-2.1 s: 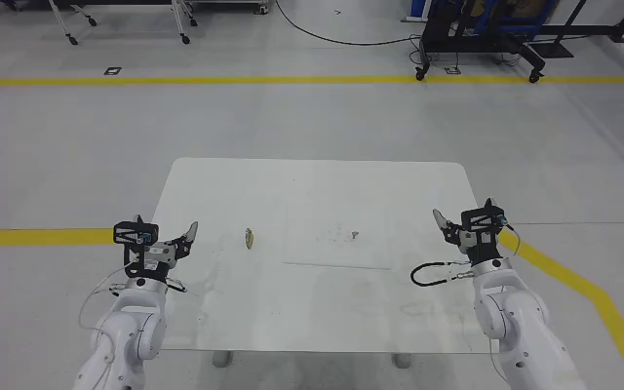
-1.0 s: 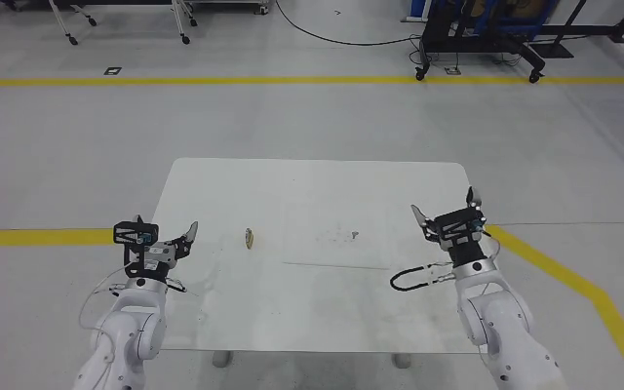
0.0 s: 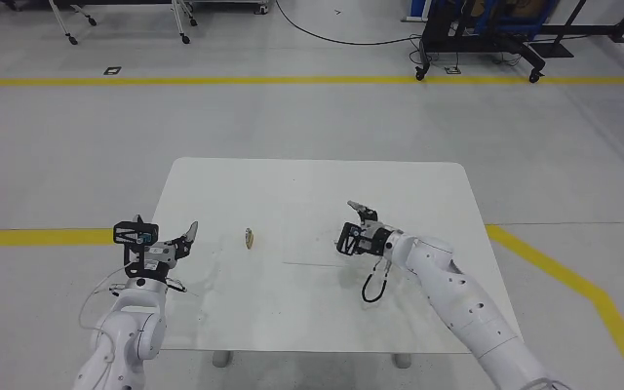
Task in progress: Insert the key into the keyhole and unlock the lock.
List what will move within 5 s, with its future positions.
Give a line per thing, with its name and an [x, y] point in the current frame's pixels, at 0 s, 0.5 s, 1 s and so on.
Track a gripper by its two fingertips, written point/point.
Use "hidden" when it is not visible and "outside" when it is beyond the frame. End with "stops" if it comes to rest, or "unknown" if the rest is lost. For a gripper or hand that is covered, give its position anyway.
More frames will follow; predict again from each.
small silver key: hidden hidden [355, 226] [357, 223] [368, 217] [367, 217] [354, 219] [345, 215] [340, 213] stops
robot's left gripper: [139, 218]/[202, 224] [139, 218]/[202, 224] [139, 218]/[202, 224] [139, 218]/[202, 224] [139, 218]/[202, 224] [117, 219]/[185, 223] [192, 178]/[237, 211] [293, 187]/[296, 214] [331, 204]/[338, 218] [334, 207]/[340, 217] [337, 211]/[337, 212]
robot's right gripper: [336, 246]/[353, 199] [344, 241]/[359, 209] [345, 240]/[358, 212] [353, 223]/[353, 223] [365, 213]/[365, 212] [373, 213]/[373, 212] [352, 217]/[352, 217] [353, 207]/[353, 207] [345, 204]/[346, 204] stops

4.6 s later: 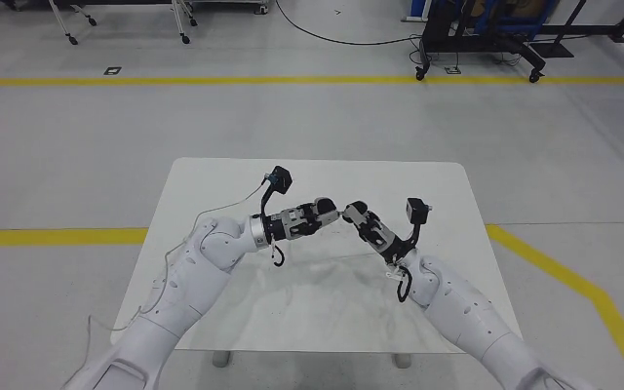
brass padlock: hidden hidden hidden hidden hidden [249, 238] [249, 238] [249, 238] [249, 238] [254, 235] [267, 231]
robot's left gripper: [336, 208]/[340, 215] [337, 210]/[337, 211] [326, 209]/[326, 210] [328, 212]/[328, 213] [323, 207]/[325, 209] [218, 186]/[258, 221] [218, 220]/[261, 246] [230, 226]/[262, 242] [243, 229]/[252, 233] [253, 230]/[253, 230] [262, 220]/[262, 221]
robot's right gripper: [347, 205]/[347, 205] [345, 208]/[345, 207] [340, 219]/[340, 210] [333, 217]/[333, 214] [331, 217]/[332, 217] [344, 209]/[344, 208] stops

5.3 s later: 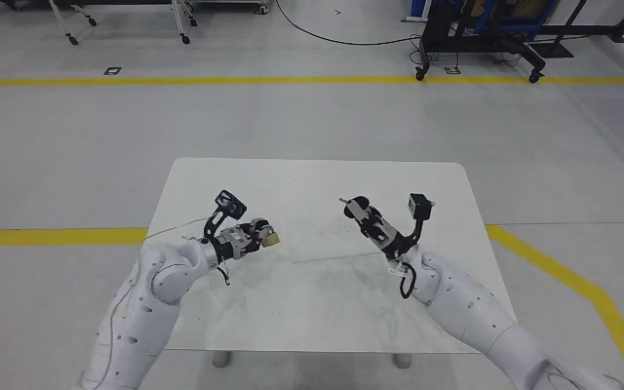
small silver key: [345, 202] [384, 189] [388, 180] [386, 180] [375, 195] [362, 206] [355, 219] [352, 234] stops
brass padlock: [268, 236] [301, 217] [303, 216] [309, 213] [321, 211] [329, 214] [334, 218] [339, 221] stops
robot's left gripper: [271, 227]/[272, 227] [310, 208]/[310, 208] [315, 213]/[315, 213] [323, 202]/[323, 202] [336, 209]/[336, 209] [336, 210]/[336, 209] [345, 223]/[345, 222] [346, 221]/[346, 220] [348, 224]/[348, 223] stops
robot's right gripper: [349, 200]/[349, 200] [390, 190]/[390, 190] [398, 191]/[398, 190] [401, 179]/[402, 179] [373, 202]/[373, 201] [371, 201]/[371, 200] [355, 236]/[355, 235] stops

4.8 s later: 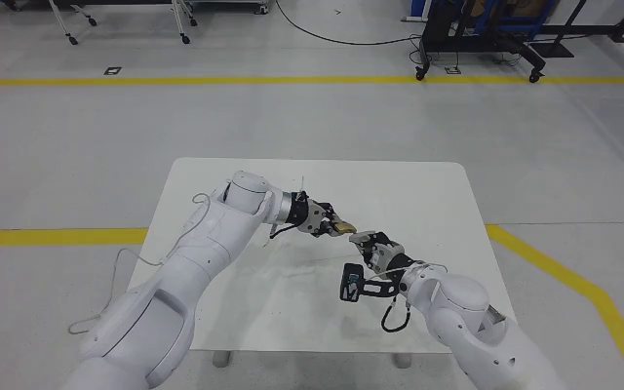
small silver key: [353, 234] [351, 236] [352, 235] [351, 235] [349, 232] [349, 219] [349, 212] [350, 216] [350, 219] [350, 216] [351, 209]
brass padlock: [341, 224] [341, 224] [342, 224] [342, 225] [342, 222] [341, 209] [342, 200] [344, 202] [345, 205] [345, 202] [345, 197]
robot's left gripper: [347, 226]/[347, 225] [347, 225]/[347, 225] [347, 225]/[347, 225] [347, 226]/[347, 225] [347, 225]/[347, 225] [348, 198]/[348, 197] [349, 193]/[349, 193] [353, 201]/[353, 201] [351, 198]/[351, 198] [350, 196]/[350, 196] [346, 185]/[346, 184]
robot's right gripper: [353, 234]/[354, 234] [350, 237]/[350, 237] [352, 234]/[352, 234] [351, 234]/[351, 234] [347, 236]/[348, 230] [348, 258]/[371, 204] [336, 270]/[354, 216] [337, 241]/[337, 241] [345, 232]/[345, 232] [344, 222]/[345, 221] [351, 214]/[364, 193]

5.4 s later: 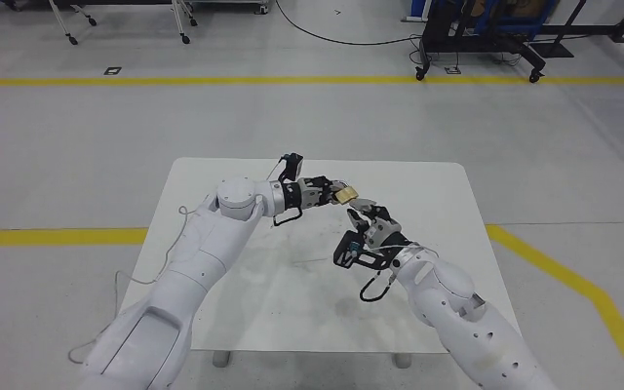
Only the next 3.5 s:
small silver key: [352, 203] [355, 205] [357, 208] [360, 208] [359, 210] [347, 221] [322, 245] [319, 244]
brass padlock: [344, 192] [346, 195] [349, 197] [350, 197] [350, 198] [339, 209] [318, 234] [315, 233]
robot's left gripper: [347, 187]/[347, 186] [349, 190]/[349, 189] [352, 193]/[352, 193] [351, 191]/[351, 191] [351, 190]/[351, 190] [343, 199]/[343, 199] [312, 228]/[322, 225] [303, 212]/[337, 189]
robot's right gripper: [348, 210]/[356, 196] [350, 207]/[350, 207] [354, 211]/[355, 210] [359, 209]/[359, 209] [352, 218]/[374, 192] [364, 217]/[403, 177] [363, 222]/[409, 175] [363, 222]/[409, 175]

